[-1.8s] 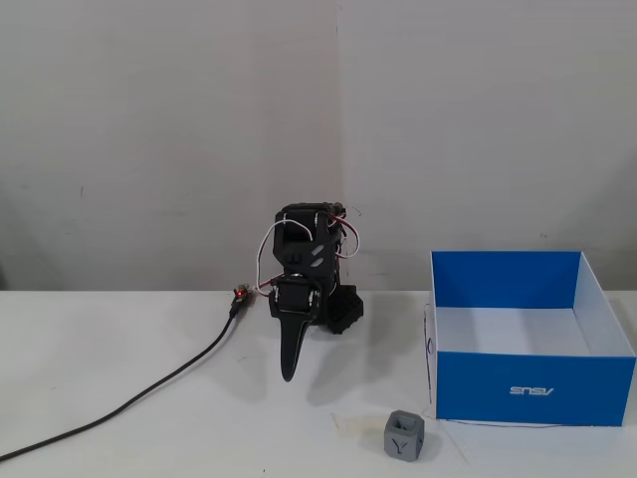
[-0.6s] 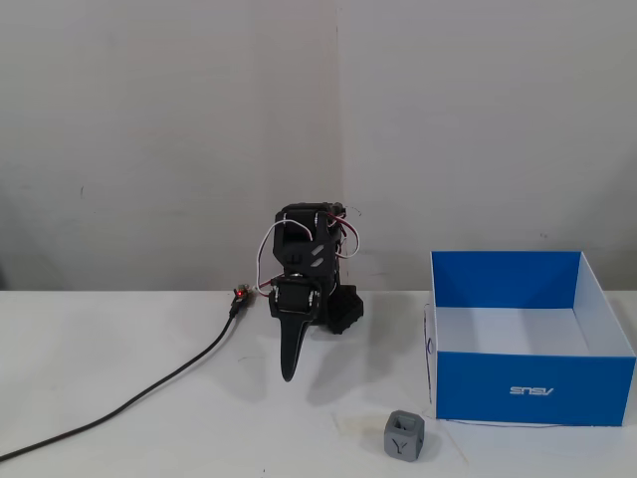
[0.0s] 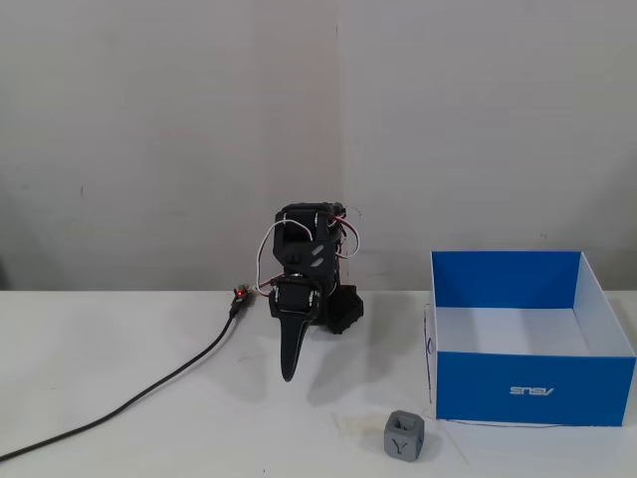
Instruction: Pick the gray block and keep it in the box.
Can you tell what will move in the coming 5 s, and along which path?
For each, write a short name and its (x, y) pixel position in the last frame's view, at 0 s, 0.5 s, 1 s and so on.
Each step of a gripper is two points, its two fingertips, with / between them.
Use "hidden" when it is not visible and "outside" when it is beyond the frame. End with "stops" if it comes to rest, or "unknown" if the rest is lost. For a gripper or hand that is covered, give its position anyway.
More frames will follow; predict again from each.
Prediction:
gripper: (293, 383)/(293, 383) (301, 383)/(301, 383) (323, 380)/(323, 380) (340, 372)/(340, 372) (349, 378)/(349, 378) (366, 390)/(366, 390) (370, 399)/(403, 409) (373, 401)/(413, 413) (375, 417)/(416, 432) (381, 430)/(423, 446) (383, 436)/(416, 448)

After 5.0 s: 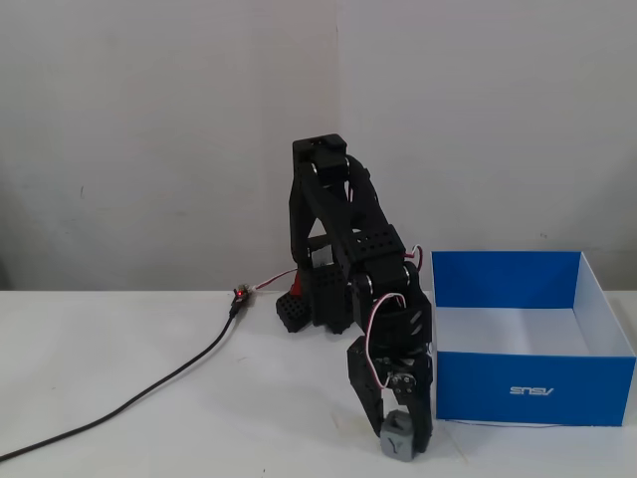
gray block: (398, 436) (402, 434) (417, 403) (440, 347) (469, 288) (491, 274) (486, 325) (480, 343) (475, 344) stops
gripper: (384, 437)/(413, 448) (389, 440)/(412, 449) (403, 419)/(427, 428) (430, 361)/(454, 366) (463, 295)/(488, 293) (485, 274)/(509, 271) (490, 272)/(537, 266) (479, 279)/(488, 278) (380, 323)/(384, 324) (284, 364)/(284, 367) (274, 374)/(272, 375)

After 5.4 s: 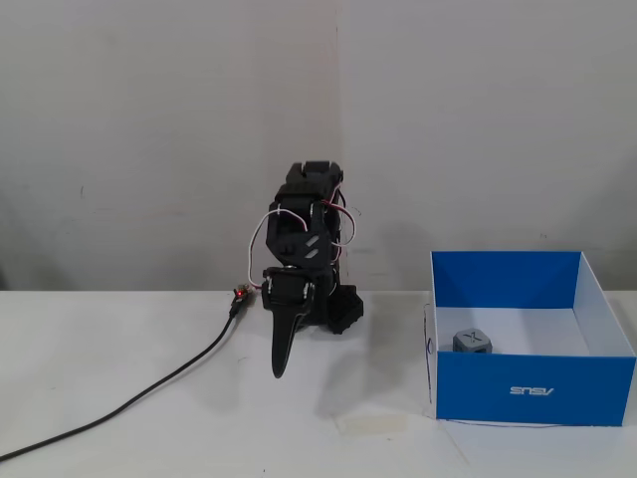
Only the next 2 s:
gripper: (284, 379)/(284, 379) (296, 383)/(296, 383) stops

